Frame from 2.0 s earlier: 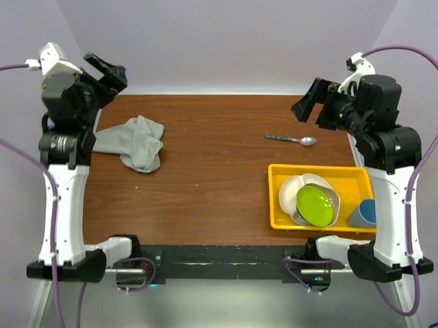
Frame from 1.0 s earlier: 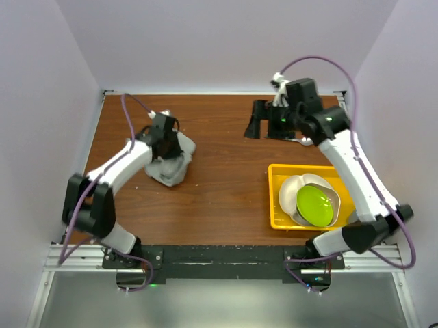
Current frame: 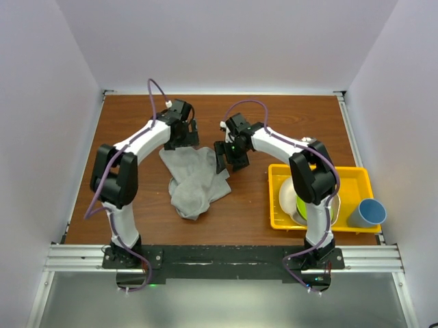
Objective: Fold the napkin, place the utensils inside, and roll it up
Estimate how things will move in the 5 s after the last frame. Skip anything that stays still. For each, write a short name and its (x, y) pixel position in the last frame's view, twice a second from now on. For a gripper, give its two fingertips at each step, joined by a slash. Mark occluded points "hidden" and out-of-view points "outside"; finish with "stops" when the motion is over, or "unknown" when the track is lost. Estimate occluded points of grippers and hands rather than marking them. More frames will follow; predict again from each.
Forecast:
grey cloth napkin: (195, 180) (194, 180) (192, 177) (193, 131) (185, 135) (192, 125) (177, 149) (177, 149) (177, 149) (176, 149) (173, 160)
robot's left gripper: (175, 149)/(194, 146) (173, 152)/(189, 151) (176, 151)/(176, 151) (142, 109)/(142, 109) (116, 115)/(116, 115) (123, 109)/(123, 108) (136, 156)/(149, 151) (182, 142)/(194, 143) (188, 139)/(198, 142) (194, 138)/(194, 138) (150, 119)/(150, 119)
robot's right gripper: (217, 172)/(232, 171) (209, 175)/(223, 173) (216, 165)/(216, 165) (234, 134)/(234, 134) (240, 123)/(240, 123) (224, 122)/(239, 117) (224, 170)/(245, 164) (208, 161)/(224, 162) (202, 166)/(217, 168) (198, 175)/(207, 176) (215, 183)/(215, 183)

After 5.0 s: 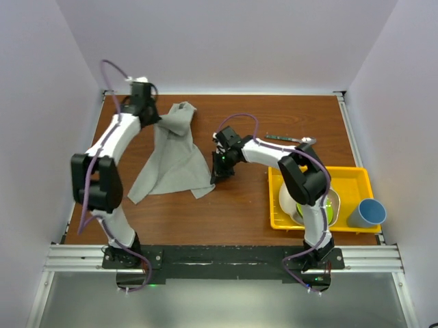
grey cloth napkin: (173, 160) (163, 178) (164, 178) (164, 178) (162, 176) (160, 175) (165, 173) (186, 173) (203, 176) (211, 178) (209, 167)
robot's left gripper: (155, 120)/(155, 120) (110, 148)/(118, 145) (147, 164)/(154, 161) (147, 149)/(167, 144) (135, 141)/(150, 138) (118, 125)/(121, 125) (124, 138)/(138, 134) (143, 179)/(152, 175) (166, 190)/(176, 187) (198, 234)/(204, 236) (196, 238)/(206, 241)
robot's right gripper: (212, 182)/(212, 182) (199, 194)/(208, 188) (225, 196)/(239, 193) (216, 195)/(230, 196) (222, 199)/(223, 199) (224, 172)/(224, 172) (171, 179)/(171, 179) (262, 158)/(262, 158) (249, 158)/(249, 158) (253, 153)/(253, 153) (254, 155)/(254, 155)

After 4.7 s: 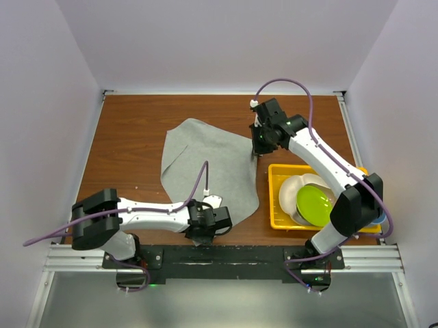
grey cloth napkin: (211, 178) (208, 156) (202, 135) (185, 127) (178, 162) (191, 184) (194, 171) (194, 170) (194, 169) (193, 168) (192, 166)
robot's left gripper: (196, 237)/(206, 240) (198, 236)/(198, 236) (166, 110)/(166, 110) (79, 79)/(79, 79) (111, 73)/(111, 73) (141, 130)/(141, 130) (131, 115)/(137, 113) (165, 143)/(167, 142) (200, 174)/(202, 173) (198, 177)/(199, 177) (191, 161)/(196, 161)
robot's right gripper: (254, 153)/(254, 153) (254, 155)/(254, 155) (249, 98)/(249, 98) (268, 93)/(268, 93) (264, 93)/(264, 93) (246, 132)/(246, 132) (237, 97)/(250, 102) (226, 128)/(233, 129) (233, 133)/(240, 133) (226, 118)/(235, 118) (229, 104)/(242, 106)

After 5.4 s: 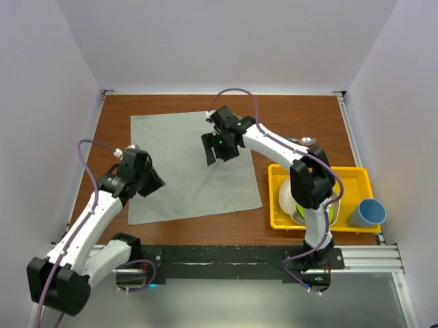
robot's left gripper: (157, 187)/(163, 184) (159, 200)/(170, 192) (159, 195)/(170, 187) (159, 193)/(170, 185) (150, 183)/(161, 174) (116, 202)/(125, 189) (51, 178)/(64, 161) (59, 177)/(72, 162) (63, 176)/(75, 162) (66, 176)/(78, 162) (73, 178)/(85, 164)
robot's right gripper: (210, 162)/(225, 159) (221, 133)/(227, 133) (225, 119)/(229, 119) (242, 106)/(248, 107) (208, 153)/(219, 150) (174, 189)/(185, 181) (131, 220)/(136, 212) (129, 229)/(134, 219) (129, 230)/(133, 219) (129, 223)/(129, 223) (135, 202)/(135, 202)

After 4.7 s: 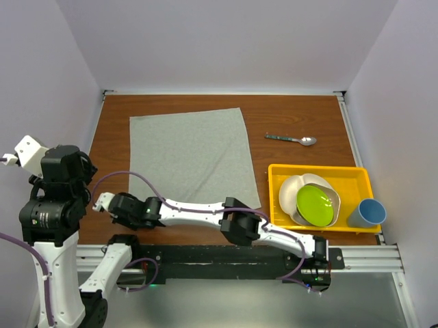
grey cloth napkin: (192, 165) (197, 160) (203, 154) (208, 150) (209, 148) stops
robot's left gripper: (70, 177)/(82, 164) (81, 181)/(92, 168) (100, 180)/(110, 168) (106, 179)/(116, 168) (108, 180)/(118, 169) (108, 180)/(118, 169) (109, 178)/(119, 167) (110, 179)/(120, 168) (111, 179)/(122, 168) (139, 146)/(146, 137) (154, 103)/(154, 103)
robot's right gripper: (129, 219)/(129, 219) (144, 167)/(144, 167) (183, 135)/(183, 135) (221, 121)/(221, 121) (227, 107)/(227, 107) (232, 105)/(232, 105) (237, 100)/(237, 100) (237, 102)/(237, 102) (237, 103)/(238, 103) (242, 101)/(248, 105) (240, 109)/(248, 112)

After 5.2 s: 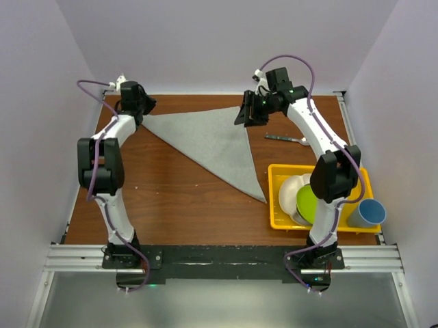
robot's left gripper: (154, 101)/(154, 101) (141, 112)/(141, 112) (139, 115)/(139, 115) (137, 109)/(137, 109) (140, 116)/(140, 116) (134, 117)/(134, 117) (153, 113)/(153, 113) (149, 117)/(149, 117) (149, 117)/(149, 117) (151, 117)/(151, 116) (144, 118)/(144, 118)
robot's right gripper: (236, 123)/(245, 125) (244, 145)/(251, 146) (241, 151)/(247, 153) (240, 160)/(246, 161) (242, 165)/(248, 166) (243, 166)/(249, 166) (244, 180)/(246, 179) (253, 191)/(257, 190) (253, 200)/(256, 198) (244, 185)/(247, 184) (247, 197)/(249, 197)

